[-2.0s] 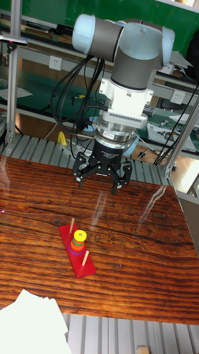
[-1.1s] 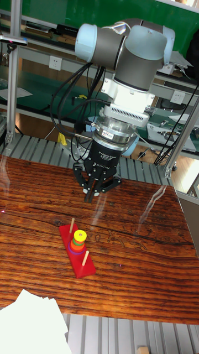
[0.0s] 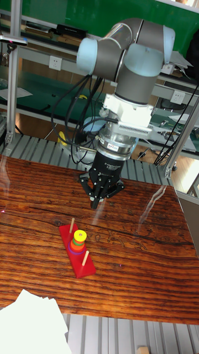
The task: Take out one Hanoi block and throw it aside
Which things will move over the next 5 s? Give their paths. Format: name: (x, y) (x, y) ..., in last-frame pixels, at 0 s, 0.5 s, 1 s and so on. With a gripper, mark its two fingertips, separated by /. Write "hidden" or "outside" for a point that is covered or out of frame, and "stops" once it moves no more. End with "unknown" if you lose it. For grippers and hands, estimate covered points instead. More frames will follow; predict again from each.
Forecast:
black two-finger gripper: (92, 208)/(95, 208) (92, 209)/(95, 210) (92, 211)/(95, 211) (92, 207)/(94, 208) (92, 203)/(94, 203) (88, 209)/(94, 209) (84, 217)/(93, 217) (79, 225)/(92, 224) (76, 236)/(93, 234) (75, 242)/(93, 239) (74, 243)/(93, 239)

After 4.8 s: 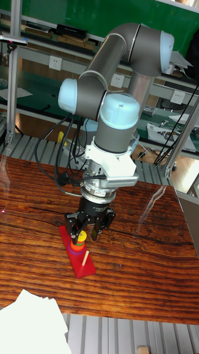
black two-finger gripper: (75, 244)/(94, 240) (73, 243)/(92, 239) (72, 241)/(90, 237) (71, 239)/(89, 235) (72, 239)/(89, 235) (72, 240)/(89, 236) (72, 240)/(89, 236) (73, 240)/(89, 236) (74, 239)/(89, 236) (75, 239)/(89, 235) (75, 237)/(89, 234)

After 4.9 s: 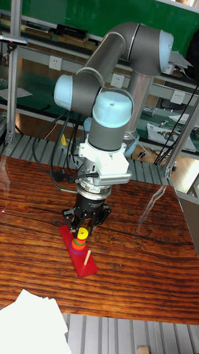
yellow Hanoi ring: (82, 234) (81, 230) (80, 227) (73, 230) (58, 241) (45, 250) (47, 252) (47, 254) (46, 255) (44, 257) (44, 258)
black two-finger gripper: (75, 238)/(89, 235) (74, 235)/(88, 232) (72, 232)/(86, 229) (65, 234)/(80, 231) (50, 246)/(65, 242) (38, 255)/(53, 251) (39, 257)/(54, 253) (42, 257)/(56, 253) (51, 247)/(60, 245) (59, 238)/(64, 237) (70, 230)/(72, 230)

